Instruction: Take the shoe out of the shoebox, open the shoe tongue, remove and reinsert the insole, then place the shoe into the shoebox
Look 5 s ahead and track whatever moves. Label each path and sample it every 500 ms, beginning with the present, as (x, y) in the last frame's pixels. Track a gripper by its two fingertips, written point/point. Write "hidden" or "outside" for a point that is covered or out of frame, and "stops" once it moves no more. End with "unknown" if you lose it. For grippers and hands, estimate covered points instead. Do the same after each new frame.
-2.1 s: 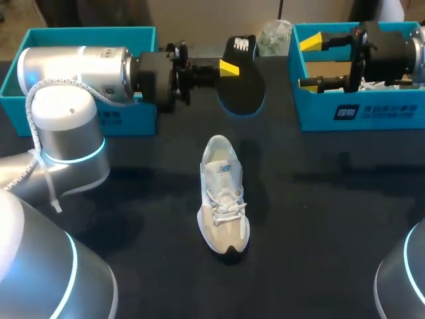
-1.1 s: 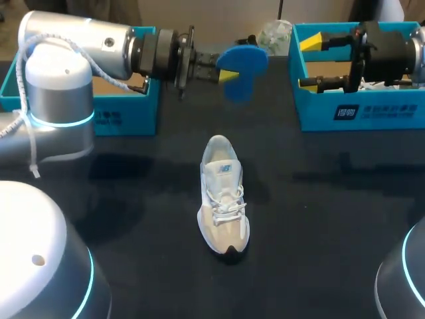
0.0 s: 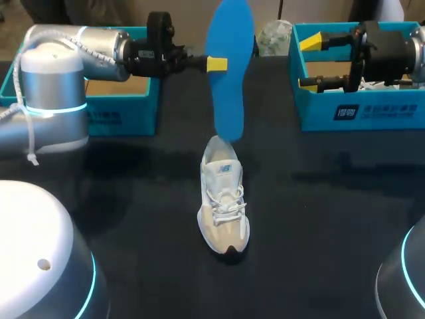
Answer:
black and blue insole: (230, 65) (228, 74) (232, 89) (234, 96) (235, 101) stops
robot's left gripper: (227, 64)/(227, 64) (227, 68)/(226, 67) (229, 76)/(229, 74) (232, 82)/(232, 80) (233, 88)/(233, 86) stops
robot's right gripper: (300, 50)/(299, 82) (300, 50)/(299, 82) (300, 50)/(299, 82) (300, 50)/(299, 82) (287, 48)/(296, 76) (270, 43)/(293, 68) (255, 44)/(289, 63) (238, 46)/(280, 58) (232, 51)/(277, 55) (224, 58)/(270, 58) (215, 59)/(261, 57)

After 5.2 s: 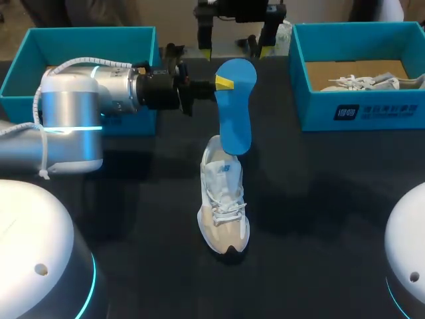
black and blue insole: (236, 104) (236, 104) (236, 104) (236, 104) (236, 104) (236, 104) (236, 104) (236, 104) (236, 104) (232, 89) (230, 70)
robot's left gripper: (234, 88)/(234, 86) (234, 88)/(234, 86) (234, 88)/(233, 86) (234, 88)/(234, 86) (234, 88)/(234, 86) (234, 88)/(234, 86) (234, 88)/(234, 86) (234, 88)/(234, 86) (234, 88)/(234, 86) (229, 74)/(229, 73) (228, 66)/(227, 66)
robot's right gripper: (210, 59)/(256, 56) (208, 61)/(253, 57) (206, 61)/(251, 58) (234, 64)/(278, 67) (256, 64)/(297, 74) (271, 67)/(303, 83) (281, 74)/(301, 95) (287, 77)/(295, 101) stops

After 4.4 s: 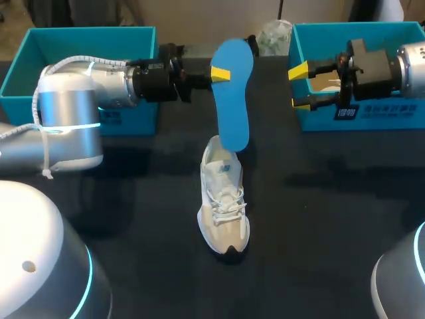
black and blue insole: (232, 92) (230, 74) (229, 64) (227, 55) (229, 58) (229, 72) (232, 86) (237, 86) (253, 84) (261, 81) (263, 82)
robot's left gripper: (230, 76)/(229, 75) (229, 68)/(228, 67) (225, 60)/(224, 61) (226, 60)/(226, 61) (227, 64)/(227, 66) (228, 74)/(228, 76) (229, 84)/(229, 86) (234, 85)/(234, 87) (250, 84)/(250, 86) (259, 81)/(259, 82) (261, 82)/(261, 84)
robot's right gripper: (289, 79)/(292, 103) (289, 78)/(292, 102) (289, 78)/(292, 102) (289, 78)/(292, 102) (289, 78)/(292, 102) (289, 78)/(292, 102) (289, 78)/(292, 102) (278, 82)/(281, 106) (258, 81)/(261, 105) (256, 86)/(257, 98) (257, 91)/(257, 96)

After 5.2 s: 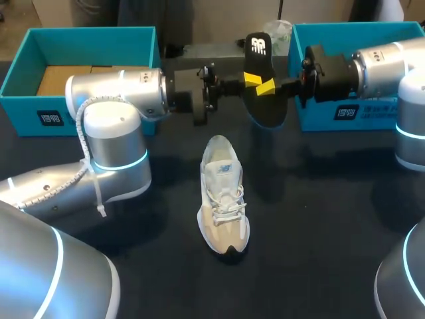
black and blue insole: (264, 83) (265, 82) (268, 80) (268, 72) (264, 68) (260, 70) (258, 71) (248, 77) (237, 84) (227, 91) (224, 95)
robot's left gripper: (261, 83)/(261, 84) (257, 76)/(256, 87) (229, 68)/(226, 99) (208, 83)/(202, 120) (203, 105)/(193, 141) (201, 115)/(190, 148) (203, 112)/(193, 145) (201, 131)/(190, 162) (201, 141)/(189, 171) stops
robot's right gripper: (257, 94)/(257, 95) (256, 94)/(256, 95) (263, 88)/(263, 89) (260, 86)/(260, 87) (258, 88)/(258, 88) (253, 90)/(252, 89) (253, 89)/(253, 89) (240, 102)/(240, 102) (225, 111)/(224, 111) (222, 111)/(221, 111) (218, 121)/(218, 121)

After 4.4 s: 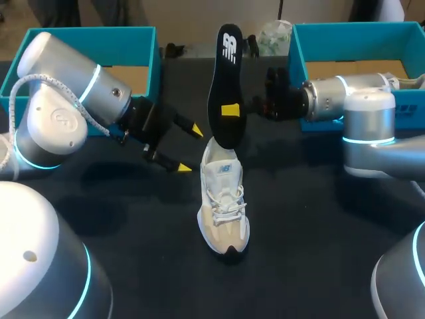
black and blue insole: (227, 90) (225, 94) (222, 99) (220, 104) (216, 108) (215, 110) (216, 113) (215, 116) (217, 121) stops
robot's left gripper: (200, 139)/(190, 170) (199, 140)/(191, 171) (198, 141)/(192, 171) (199, 141)/(194, 171) (199, 142)/(194, 172) (199, 141)/(195, 171) (202, 143)/(197, 173) stops
robot's right gripper: (222, 111)/(221, 111) (219, 119)/(218, 119) (215, 123)/(215, 122) (214, 126)/(214, 126) (211, 130)/(210, 130) (209, 132)/(209, 131) (211, 134)/(211, 134) (210, 137)/(209, 137) (210, 143)/(210, 143) (212, 140)/(212, 140) (213, 145)/(213, 144)

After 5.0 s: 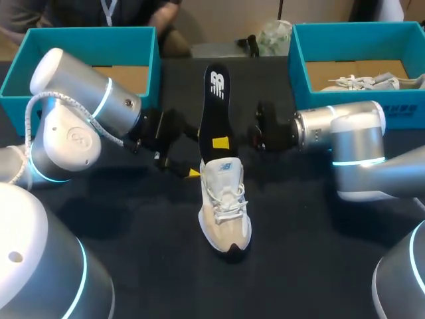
black and blue insole: (218, 124) (218, 131) (219, 138) (219, 144) (219, 148) (219, 157) (220, 160) (220, 166) (220, 171) (221, 170) (221, 175)
robot's right gripper: (213, 145)/(213, 144) (214, 159)/(214, 158) (217, 164)/(217, 163) (215, 158)/(214, 156) (213, 155)/(213, 154) (215, 170)/(215, 170) (216, 162)/(216, 161) (216, 155)/(216, 155) (215, 171)/(215, 170) (215, 161)/(215, 161) (216, 160)/(216, 159)

